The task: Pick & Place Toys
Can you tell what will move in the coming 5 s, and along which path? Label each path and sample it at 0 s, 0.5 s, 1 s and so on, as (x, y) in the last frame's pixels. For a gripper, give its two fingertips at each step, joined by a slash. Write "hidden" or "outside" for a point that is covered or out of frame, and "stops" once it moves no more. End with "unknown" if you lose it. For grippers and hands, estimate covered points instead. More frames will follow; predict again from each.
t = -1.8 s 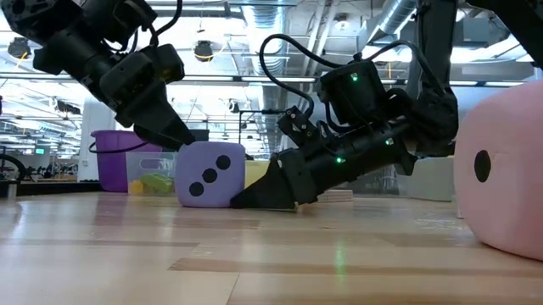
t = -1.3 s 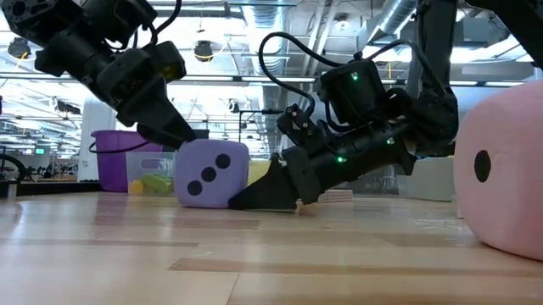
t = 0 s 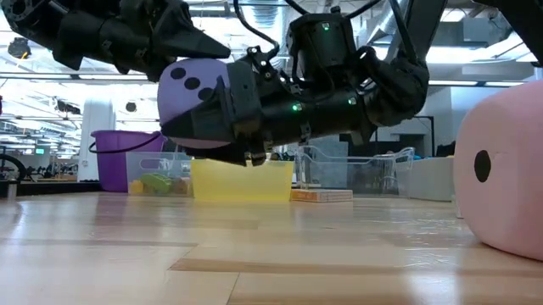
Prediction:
purple foam die: (201, 103) (198, 77) (197, 51) (199, 45) (207, 35) (238, 11) (275, 29) (279, 94) (251, 172) (240, 175) (233, 176)
robot's left gripper: (229, 99)/(225, 70) (225, 67)/(218, 32) (218, 47)/(210, 8) (226, 19)/outside outside outside (162, 76)/(164, 58) (162, 77)/(166, 58) (162, 77)/(166, 58) (163, 80)/(166, 62) (232, 71)/(227, 41)
robot's right gripper: (165, 124)/(187, 146) (161, 89)/(183, 117) (165, 60)/(185, 93) (164, 54)/(184, 88) (164, 56)/(184, 89) outside/(210, 24) (251, 37)/(282, 52) (258, 101)/(283, 117) (256, 110)/(278, 125) (236, 83)/(256, 99) (310, 16)/(328, 34)

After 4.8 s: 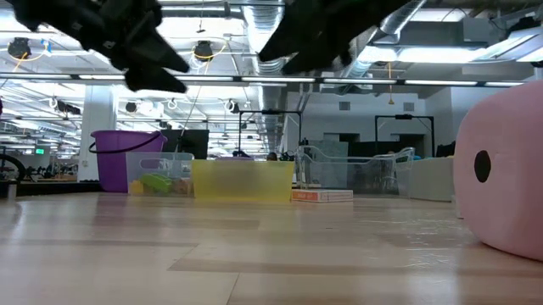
pink foam die: (533, 169) (533, 169) (533, 169) (533, 169) (533, 169) (388, 169) (267, 169) (243, 170) (215, 171) (199, 171) (199, 171)
robot's left gripper: (186, 89)/(188, 71) (276, 53)/(268, 8) (418, 14)/outside (411, 37)/outside (383, 9)/outside (316, 38)/outside (217, 15)/outside (181, 35)/outside (153, 65)/(127, 14) (156, 76)/(132, 43) (194, 68)/(194, 53)
robot's right gripper: (260, 61)/(282, 73) outside/(382, 15) outside outside outside (359, 112)/(359, 145) (393, 99)/(359, 144) (285, 161)/(296, 179) (263, 99)/(283, 113) (304, 97)/(319, 115) (279, 170)/(296, 174)

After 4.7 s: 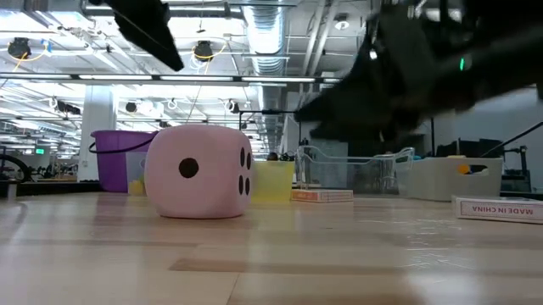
robot's left gripper: (182, 69)/(173, 48) (196, 70)/(198, 56) (196, 75)/(199, 61) (185, 122)/(185, 118) (181, 125)/(179, 123) (144, 130)/(132, 122) (142, 162)/(141, 162) (153, 176)/(153, 176) (163, 211)/(163, 211) stops
robot's right gripper: (297, 120)/(311, 137) (271, 165)/(288, 172) (264, 199)/(275, 205) (260, 199)/(274, 201) (228, 196)/(252, 197) (227, 199)/(251, 199) (226, 196)/(250, 197) (225, 195)/(250, 197) (216, 183)/(242, 189) (217, 188)/(243, 192) (222, 195)/(252, 206)

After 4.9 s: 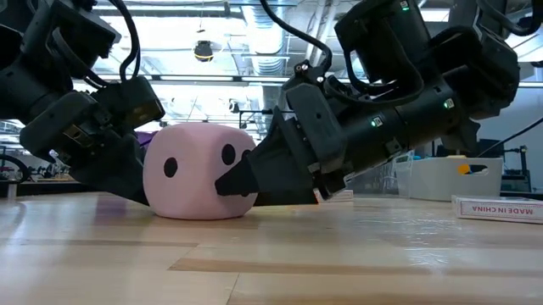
pink foam die: (200, 171) (208, 172) (211, 173) (209, 172) (206, 171) (206, 171) (207, 172) (207, 170) stops
robot's right gripper: (220, 193)/(249, 204) (258, 188)/(290, 186) (261, 188)/(287, 182) (232, 149)/(255, 162) (247, 132)/(240, 156) (251, 141)/(244, 163) (278, 204)/(277, 213) (250, 188)/(271, 199) (239, 170)/(260, 185) (242, 171)/(258, 188) (226, 141)/(245, 168)

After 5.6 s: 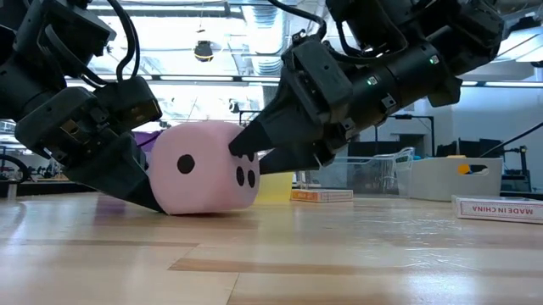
robot's right gripper: (231, 152)/(253, 172) (243, 168)/(257, 182) (223, 139)/(242, 162) (232, 159)/(259, 174) (266, 183)/(297, 179) (267, 182)/(289, 184) (240, 125)/(251, 151) (256, 164)/(272, 181) (236, 135)/(256, 161) (241, 127)/(253, 161) (246, 123)/(252, 162)

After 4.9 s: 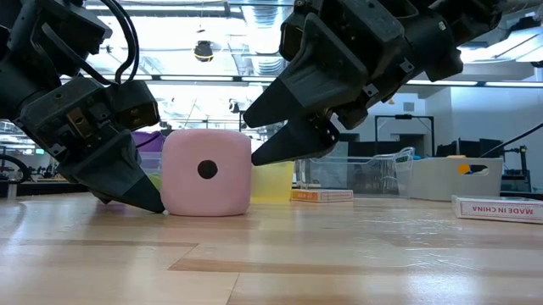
robot's left gripper: (159, 215)/(159, 215) (119, 219)/(119, 219) (149, 166)/(149, 166) (170, 154)/(170, 154) (166, 151)/(166, 151) (170, 149)/(170, 149) (179, 151)/(179, 151) (169, 166)/(169, 166) (157, 168)/(157, 168) (168, 165)/(168, 165) (185, 150)/(185, 150)
robot's right gripper: (246, 123)/(252, 162) (247, 127)/(253, 164) (246, 126)/(253, 163) (246, 125)/(252, 163) (245, 125)/(252, 163) (244, 123)/(251, 161) (245, 122)/(251, 161) (259, 169)/(276, 181) (242, 155)/(255, 166) (235, 145)/(247, 158) (230, 138)/(243, 153)

